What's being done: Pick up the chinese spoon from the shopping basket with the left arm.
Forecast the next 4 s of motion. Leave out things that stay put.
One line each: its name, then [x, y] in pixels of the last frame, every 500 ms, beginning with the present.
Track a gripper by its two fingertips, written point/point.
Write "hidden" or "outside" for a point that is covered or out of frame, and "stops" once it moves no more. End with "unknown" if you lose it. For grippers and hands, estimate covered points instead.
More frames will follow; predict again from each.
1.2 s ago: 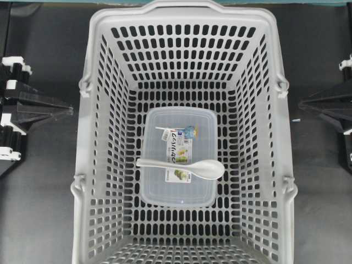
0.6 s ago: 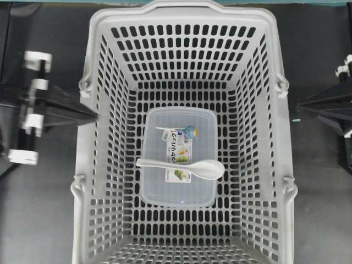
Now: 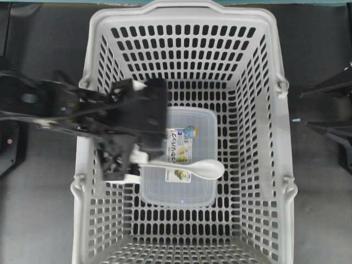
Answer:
white chinese spoon: [184, 168] [184, 168] [184, 168] [185, 167] [189, 159] [193, 153] stops
robot's left gripper: [164, 135]/[162, 156] [180, 146]/[176, 185] [183, 152]/[179, 188] [180, 167]/[179, 175] [185, 152]/[184, 162] [188, 148]/[186, 158] [190, 146]/[189, 157] stops

